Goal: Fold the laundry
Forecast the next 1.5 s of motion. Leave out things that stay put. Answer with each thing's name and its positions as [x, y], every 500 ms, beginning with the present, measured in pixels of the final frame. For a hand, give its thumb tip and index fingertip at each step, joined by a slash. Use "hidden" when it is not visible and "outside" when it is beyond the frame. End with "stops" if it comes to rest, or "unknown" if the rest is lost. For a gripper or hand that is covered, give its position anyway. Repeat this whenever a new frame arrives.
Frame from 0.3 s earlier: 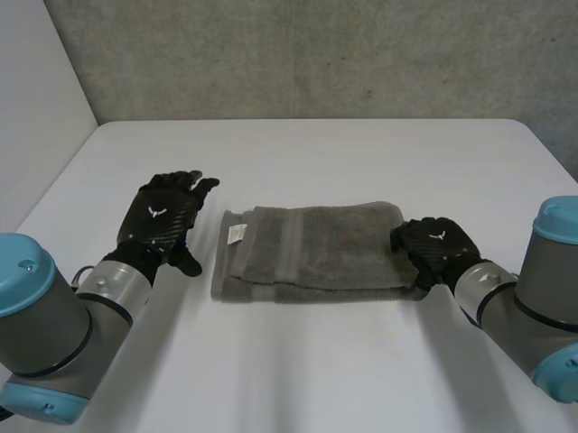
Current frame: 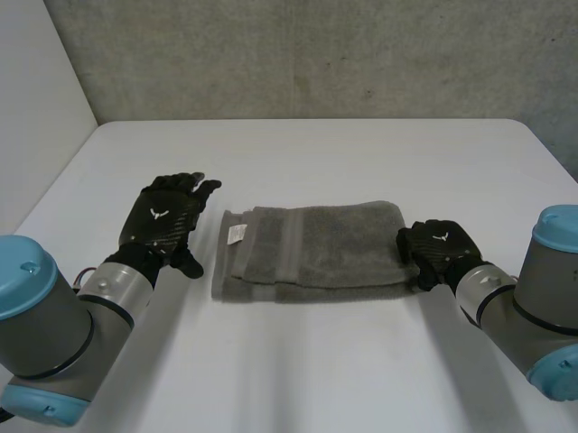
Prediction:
gray towel: [313, 253] [293, 245] [270, 249] [261, 257]
left black-gloved robot hand: [200, 274]/[219, 183] [187, 262]/[203, 169] [182, 234]/[195, 137] [202, 263]/[215, 174]
right black-gloved robot hand: [415, 289]/[405, 258] [326, 242]/[308, 205] [285, 230]/[257, 163] [292, 266]/[266, 192]

